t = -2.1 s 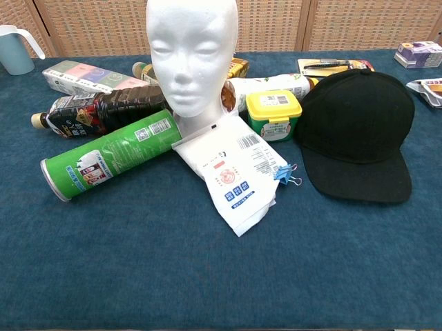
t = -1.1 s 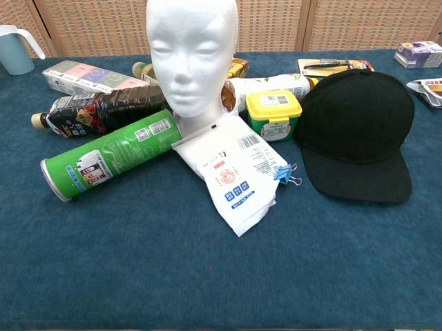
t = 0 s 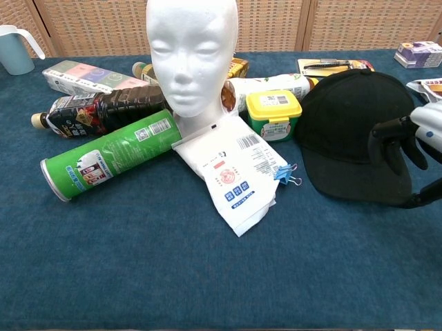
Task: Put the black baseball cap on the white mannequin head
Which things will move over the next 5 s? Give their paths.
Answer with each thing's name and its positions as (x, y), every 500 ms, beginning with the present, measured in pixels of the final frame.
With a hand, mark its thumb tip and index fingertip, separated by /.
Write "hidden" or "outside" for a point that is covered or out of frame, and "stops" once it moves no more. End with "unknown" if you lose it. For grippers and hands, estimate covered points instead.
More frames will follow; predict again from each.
black baseball cap: (355, 134) (355, 134) (355, 129) (351, 107) (340, 83) (334, 78) (338, 71) (349, 57) (351, 23) (330, 0) hidden
five-fingered robot hand: (388, 203)/(376, 164) (372, 205)/(365, 181) (373, 198)/(368, 173) (372, 166)/(371, 145) (360, 122)/(359, 102) (349, 113)/(347, 99) (354, 93)/(350, 72) (366, 55)/(363, 32) (384, 6)/(378, 0) outside outside

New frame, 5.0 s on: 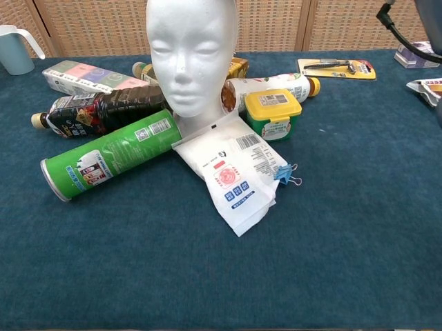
black baseball cap: hidden (231, 0) (213, 0) (209, 0) (208, 0) (205, 2) (202, 5) stops
five-fingered robot hand: outside outside outside outside (219, 0)/(222, 0) (212, 3)/(216, 0) (208, 11)/(214, 0) (225, 25)/(235, 2) (265, 45)/(271, 5) (335, 40)/(318, 1) outside

